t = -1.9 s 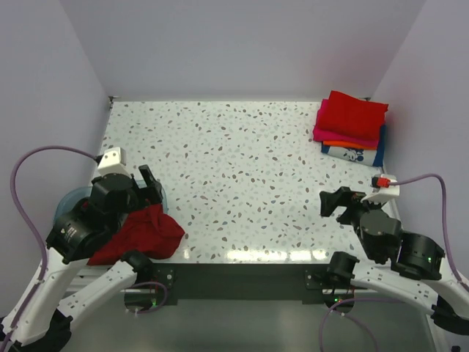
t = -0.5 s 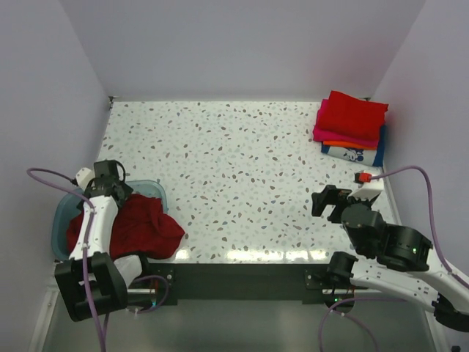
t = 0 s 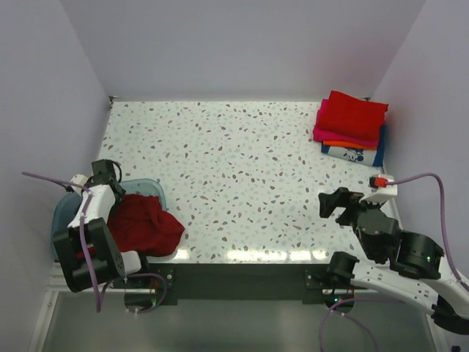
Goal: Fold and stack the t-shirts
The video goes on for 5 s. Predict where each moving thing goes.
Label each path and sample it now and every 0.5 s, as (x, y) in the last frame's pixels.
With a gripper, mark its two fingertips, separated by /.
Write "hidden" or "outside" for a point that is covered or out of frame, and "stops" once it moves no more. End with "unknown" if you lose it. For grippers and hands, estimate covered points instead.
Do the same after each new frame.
dark red t-shirt: (129, 229) (129, 208) (130, 187) (130, 166) (149, 148) (219, 169) (275, 189) (278, 192) (278, 192) (279, 192) (283, 191)
robot's left gripper: (100, 225)/(113, 203) (105, 219)/(109, 211) (91, 185)/(91, 185) (100, 121)/(100, 121) (123, 105)/(123, 105) (217, 122)/(217, 122) (224, 170)/(245, 174) (223, 196)/(248, 204) (233, 205)/(256, 212) (238, 210)/(250, 213) (243, 208)/(249, 210)
robot's right gripper: (319, 193)/(347, 195) (332, 195)/(358, 199) (327, 194)/(354, 198) (311, 183)/(340, 185) (298, 179)/(327, 180) (287, 180)/(317, 179) (284, 182)/(314, 182) (296, 186)/(322, 194) (301, 185)/(320, 196) (310, 190)/(316, 193) (319, 181)/(319, 181)

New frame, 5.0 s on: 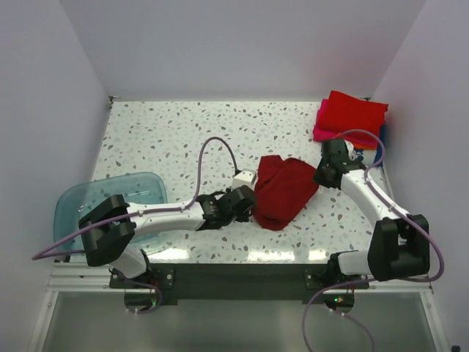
dark red t-shirt: (283, 191) (307, 175) (277, 190) (271, 193) (271, 193) (271, 196) (271, 197) (261, 201) (253, 205) stops
robot's left gripper: (243, 208)/(249, 210) (241, 209)/(256, 214) (231, 202)/(251, 210) (222, 204)/(242, 209) (224, 195)/(243, 198) (230, 176)/(247, 177) (235, 175)/(237, 175) (199, 183)/(199, 183) (185, 197)/(186, 197) (175, 202)/(196, 200) (185, 191)/(207, 190)
robot's right gripper: (319, 181)/(319, 181) (319, 146)/(319, 146) (271, 176)/(288, 176) (279, 181)/(296, 184) (282, 190)/(282, 190) (309, 196)/(309, 196) (311, 201)/(311, 201) (314, 204)/(314, 204) (310, 207)/(327, 211) (288, 184)/(305, 186) (287, 185)/(287, 185)

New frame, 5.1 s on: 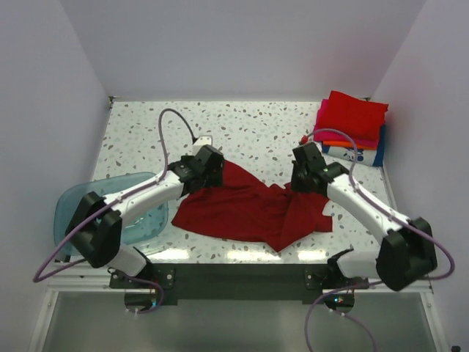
dark red t-shirt: (252, 209) (252, 211) (252, 211) (252, 212) (252, 214) (257, 217) (262, 219) (265, 220) (265, 220) (265, 220) (246, 193)
robot's left gripper: (195, 179)/(216, 179) (206, 159)/(223, 160) (209, 150)/(223, 150) (205, 156)/(218, 156) (209, 160)/(209, 160) (176, 176)/(176, 176) (164, 189)/(164, 189) (166, 195)/(166, 195) (167, 197)/(167, 197) (167, 198)/(167, 198) (158, 162)/(158, 162)
robot's right gripper: (293, 188)/(293, 188) (303, 215)/(303, 215) (306, 225)/(306, 225) (306, 225)/(306, 225) (306, 224)/(306, 224) (307, 224)/(307, 224) (311, 221)/(315, 222) (281, 178)/(298, 180) (271, 174)/(286, 175) (276, 173)/(276, 173) (324, 125)/(324, 125)

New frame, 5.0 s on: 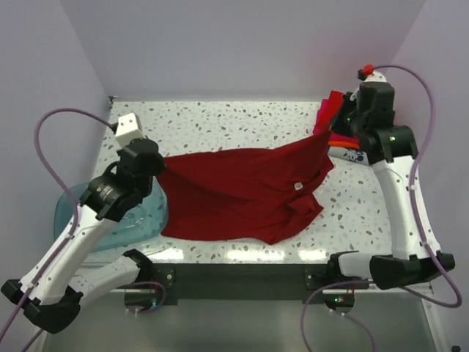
dark red t-shirt: (245, 191) (264, 166) (285, 176) (275, 183) (250, 149) (265, 132) (269, 184) (259, 200) (248, 193) stops
robot's left gripper: (153, 154)/(153, 154) (114, 120)/(114, 120) (81, 115)/(81, 115) (149, 109)/(149, 109) (152, 92)/(152, 92) (61, 91)/(61, 91) (95, 101)/(95, 101) (165, 106)/(165, 106) (153, 104)/(179, 102) (161, 139)/(187, 135) (177, 168)/(201, 165)
robot's right gripper: (332, 120)/(332, 120) (401, 94)/(401, 94) outside (411, 75)/(411, 75) (344, 63)/(344, 63) outside outside (339, 53)/(339, 53) (281, 102)/(305, 102) (291, 143)/(316, 145) (288, 167)/(311, 170)

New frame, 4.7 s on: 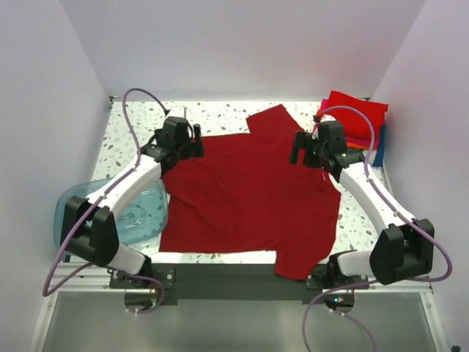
dark red t-shirt: (251, 192) (251, 192) (252, 189) (256, 184) stops
robot's left gripper: (174, 151)/(199, 149) (180, 173)/(203, 169) (187, 170)/(209, 167) (194, 157)/(216, 156) (192, 173)/(216, 171) (172, 208)/(197, 202) (173, 224)/(199, 219) (170, 228)/(196, 223) (171, 219)/(197, 215) (177, 231)/(202, 229) (171, 239)/(190, 233)
robot's right gripper: (290, 158)/(314, 160) (286, 174)/(309, 178) (287, 174)/(308, 182) (293, 164)/(312, 173) (297, 158)/(317, 167) (303, 158)/(324, 167) (305, 161)/(327, 169) (305, 163)/(327, 171) (305, 166)/(327, 174) (305, 169)/(327, 177) (304, 171)/(327, 179)

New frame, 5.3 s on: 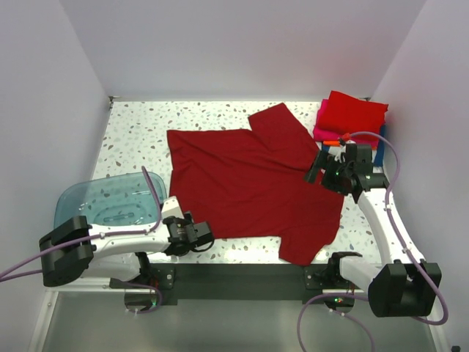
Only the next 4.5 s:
robot's left gripper: (169, 240)/(188, 233) (166, 243)/(185, 233) (170, 241)/(181, 235) (174, 239)/(179, 237) (187, 240)/(191, 238) (183, 241)/(200, 235) (173, 246)/(186, 240) (180, 243)/(184, 241) (190, 230)/(190, 230) (188, 225)/(188, 225)
robot's right gripper: (304, 178)/(326, 186) (306, 183)/(328, 191) (302, 193)/(323, 203) (304, 187)/(324, 198) (314, 173)/(333, 186) (327, 160)/(348, 171) (324, 169)/(346, 180) (320, 185)/(342, 197) (320, 195)/(341, 209) (322, 201)/(343, 216)

